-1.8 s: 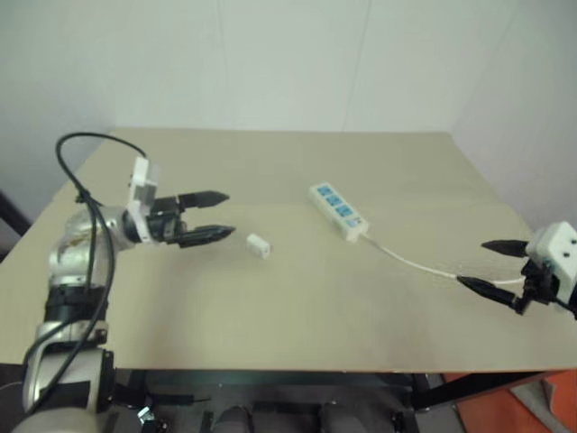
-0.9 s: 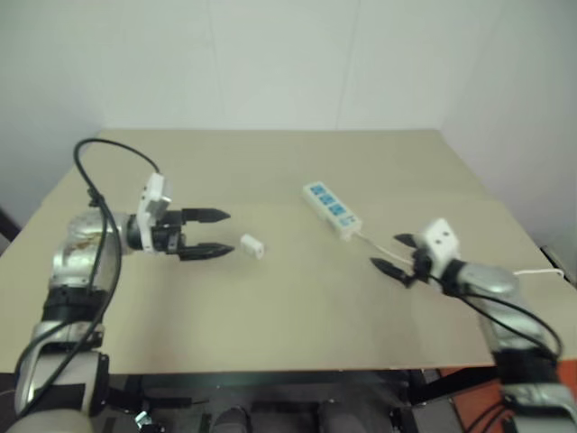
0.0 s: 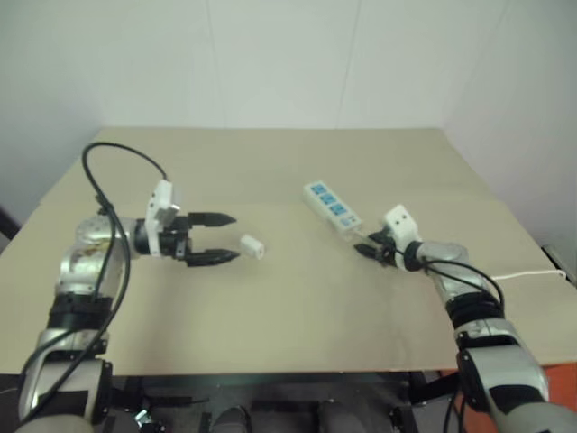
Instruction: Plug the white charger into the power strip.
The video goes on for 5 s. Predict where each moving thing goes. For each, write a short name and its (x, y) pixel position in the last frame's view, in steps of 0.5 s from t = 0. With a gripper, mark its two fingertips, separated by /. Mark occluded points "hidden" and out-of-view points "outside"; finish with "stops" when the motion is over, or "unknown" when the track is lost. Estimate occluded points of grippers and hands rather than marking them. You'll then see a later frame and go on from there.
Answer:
white power strip: (333, 210) (329, 225) (332, 237) (333, 240) (331, 241) (337, 242) (346, 254) (348, 288) (329, 304) (309, 303) (302, 300)
left gripper: (241, 253)/(237, 220) (246, 256)/(243, 223) (245, 253)/(243, 221) (247, 252)/(244, 219) (247, 250)/(244, 218) (247, 243)/(244, 210) (253, 234)/(254, 200) (256, 241)/(271, 216) (256, 242)/(274, 224) (253, 246)/(270, 229) (250, 251)/(267, 233)
right gripper: (353, 246)/(368, 235) (352, 261)/(357, 257) (341, 265)/(365, 253) (330, 257)/(360, 244) (327, 260)/(357, 251) (332, 261)/(363, 253) (348, 276)/(376, 262) (368, 313)/(383, 284) (357, 329)/(364, 292) (337, 327)/(343, 289) (330, 323)/(337, 287)

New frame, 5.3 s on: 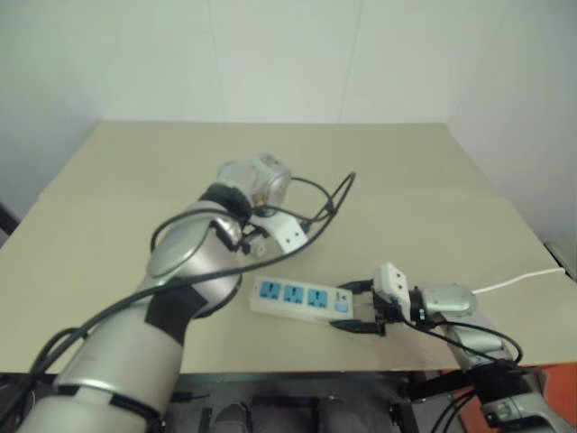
white charger: (254, 244) (256, 244) (258, 244) (272, 235) (304, 198) (316, 231) (319, 259) (315, 275) (314, 280) stops
left gripper: (247, 253)/(265, 235) (250, 253)/(266, 238) (254, 253)/(267, 240) (268, 246)/(279, 234) (310, 207)/(313, 191) (325, 225)/(323, 214) (328, 255)/(328, 244) (325, 273)/(326, 262) (324, 279)/(325, 268) (325, 278)/(325, 267) (322, 283)/(322, 270)
right gripper: (329, 323)/(336, 287) (329, 323)/(337, 287) (330, 323)/(337, 287) (331, 322)/(338, 285) (331, 311)/(335, 276) (329, 312)/(333, 276) (326, 311)/(330, 276) stops

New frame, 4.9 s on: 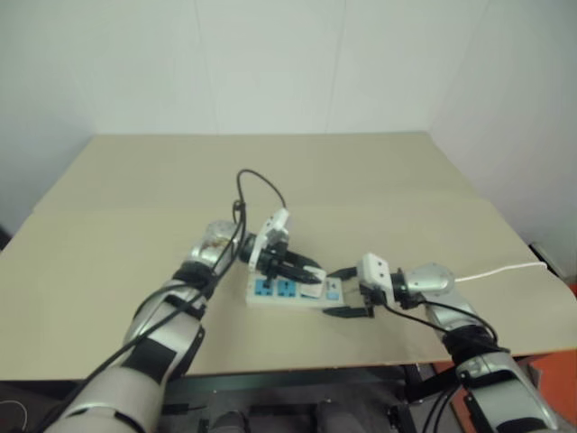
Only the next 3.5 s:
left gripper: (322, 281)/(323, 270) (320, 290)/(319, 275) (321, 292)/(320, 278) (314, 291)/(313, 275) (281, 278)/(281, 250) (248, 266)/(247, 237) (230, 274)/(229, 246) (212, 282)/(212, 254)
right gripper: (322, 311)/(326, 275) (322, 311)/(325, 276) (322, 312)/(325, 277) (321, 314)/(326, 278) (321, 312)/(328, 276) (348, 309)/(355, 271) (391, 304)/(399, 263) (434, 300)/(443, 256)

